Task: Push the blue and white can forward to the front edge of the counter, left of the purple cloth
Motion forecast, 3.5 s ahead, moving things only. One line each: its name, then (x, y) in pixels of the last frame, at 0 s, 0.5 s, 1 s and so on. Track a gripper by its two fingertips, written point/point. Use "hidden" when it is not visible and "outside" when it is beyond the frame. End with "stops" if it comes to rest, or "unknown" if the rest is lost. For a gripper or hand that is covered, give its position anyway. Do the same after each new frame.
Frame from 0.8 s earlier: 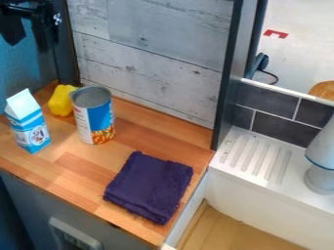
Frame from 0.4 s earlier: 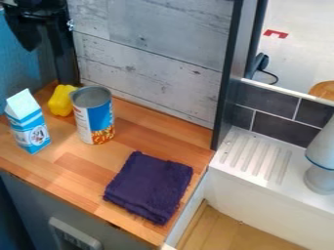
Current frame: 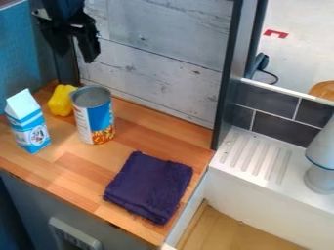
blue and white can: (93, 115) (93, 115) (93, 115) (93, 116) (89, 123) (77, 138) (56, 157) (55, 159)
black robot gripper: (61, 55)/(89, 62) (77, 67)/(102, 73) (84, 75)/(108, 81) (87, 88)/(112, 94) (86, 103)/(111, 109) (75, 121)/(103, 128) (53, 139)/(83, 147) (57, 136)/(87, 145)

